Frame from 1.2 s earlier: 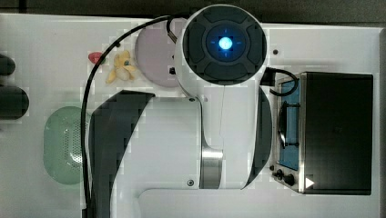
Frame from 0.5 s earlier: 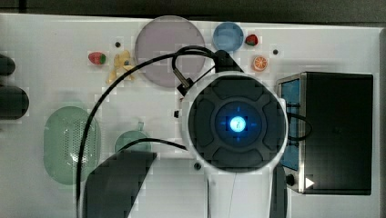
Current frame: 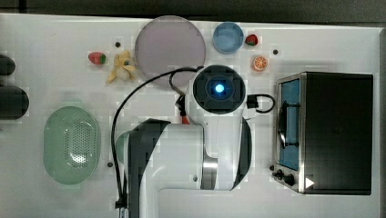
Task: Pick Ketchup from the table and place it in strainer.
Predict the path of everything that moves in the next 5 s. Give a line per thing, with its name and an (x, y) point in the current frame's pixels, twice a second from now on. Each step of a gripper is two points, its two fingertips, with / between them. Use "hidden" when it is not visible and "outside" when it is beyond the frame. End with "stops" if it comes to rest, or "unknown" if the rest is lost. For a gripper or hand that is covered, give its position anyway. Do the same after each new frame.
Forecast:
red ketchup bottle: (189, 118) hidden hidden (190, 118) (191, 117) (191, 116) (183, 115) (138, 106) (74, 136) (58, 142) (73, 139)
gripper: (215, 131)/(188, 111) (212, 138)/(183, 136) (206, 124)/(179, 127) (203, 132)/(179, 136) (199, 131)/(181, 135) (199, 130)/(182, 133) (202, 130)/(181, 134) (145, 114)/(120, 117) (79, 146)/(56, 149) (62, 156)/(39, 155) (74, 155)/(47, 151)

